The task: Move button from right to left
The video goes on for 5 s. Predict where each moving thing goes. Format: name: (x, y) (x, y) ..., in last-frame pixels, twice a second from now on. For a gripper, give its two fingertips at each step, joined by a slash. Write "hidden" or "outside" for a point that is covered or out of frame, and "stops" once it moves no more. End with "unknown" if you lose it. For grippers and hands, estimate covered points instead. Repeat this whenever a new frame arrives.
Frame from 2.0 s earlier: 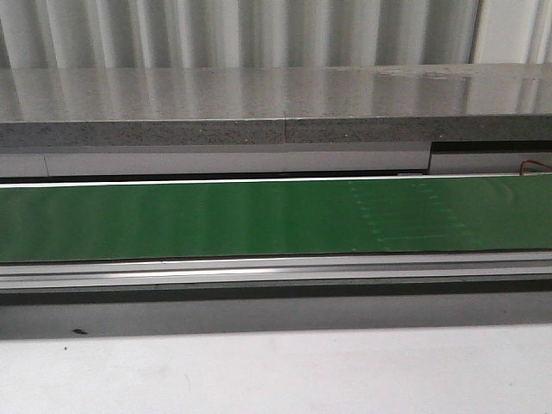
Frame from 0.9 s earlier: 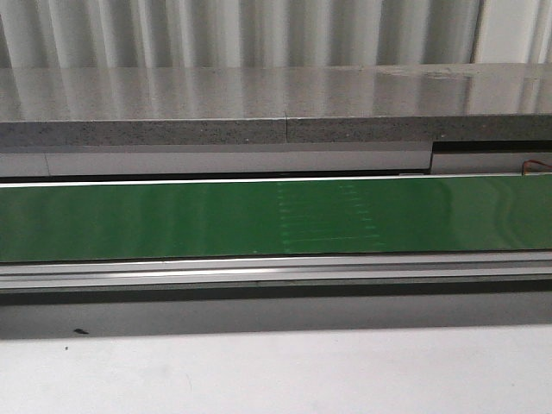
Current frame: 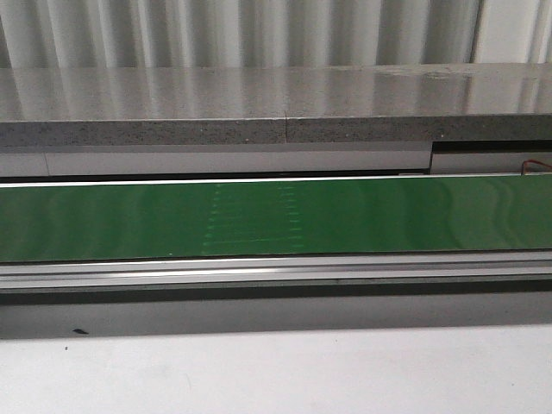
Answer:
push button with yellow cap and blue base: hidden hidden hidden hidden hidden hidden hidden hidden hidden (549, 179) (537, 188)

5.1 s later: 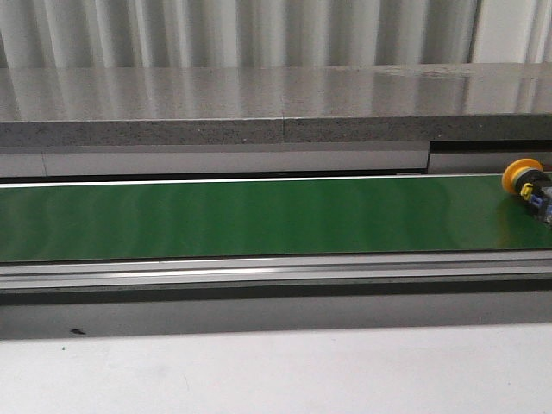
push button with yellow cap and blue base: (534, 191) (508, 196) (467, 197) (424, 198) (383, 199) (342, 200) (302, 201) (261, 202) (220, 203) (179, 204) (138, 205)
robot's left gripper: outside outside outside outside outside outside outside outside outside outside outside/(28, 144)

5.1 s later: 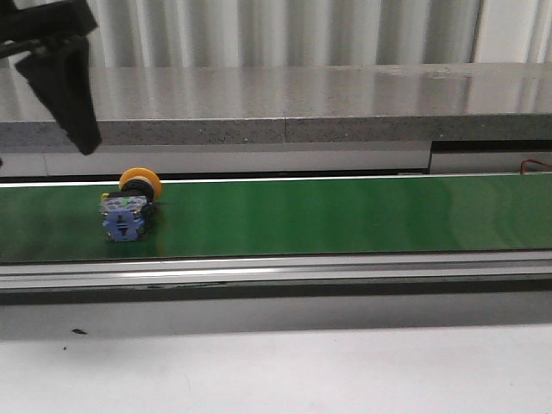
push button with yellow cap and blue base: (130, 205) (88, 207) (68, 207) hidden hidden hidden hidden hidden hidden hidden hidden
robot's left gripper: outside/(56, 154) (19, 210)/(96, 204) (35, 231)/(77, 229) (25, 196)/(63, 197) outside outside outside stops

